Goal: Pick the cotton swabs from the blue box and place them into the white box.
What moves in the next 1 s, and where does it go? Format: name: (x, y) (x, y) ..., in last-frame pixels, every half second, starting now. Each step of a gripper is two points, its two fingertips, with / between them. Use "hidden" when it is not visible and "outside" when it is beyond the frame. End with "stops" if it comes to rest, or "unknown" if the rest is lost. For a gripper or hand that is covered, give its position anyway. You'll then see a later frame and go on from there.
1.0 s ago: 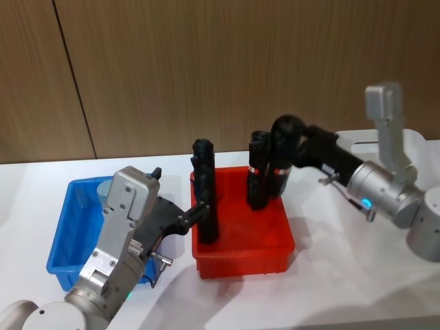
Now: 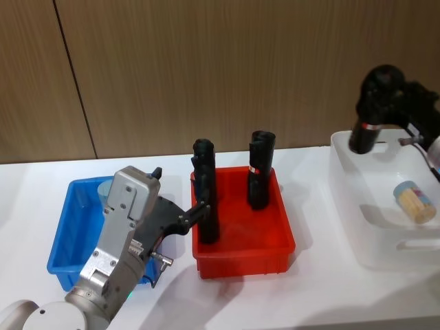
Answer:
black garbage bag roll: (375, 110) (402, 174) (400, 185)
robot's right gripper: (368, 82)/(391, 77) (396, 94)/(429, 88) (400, 99)/outside

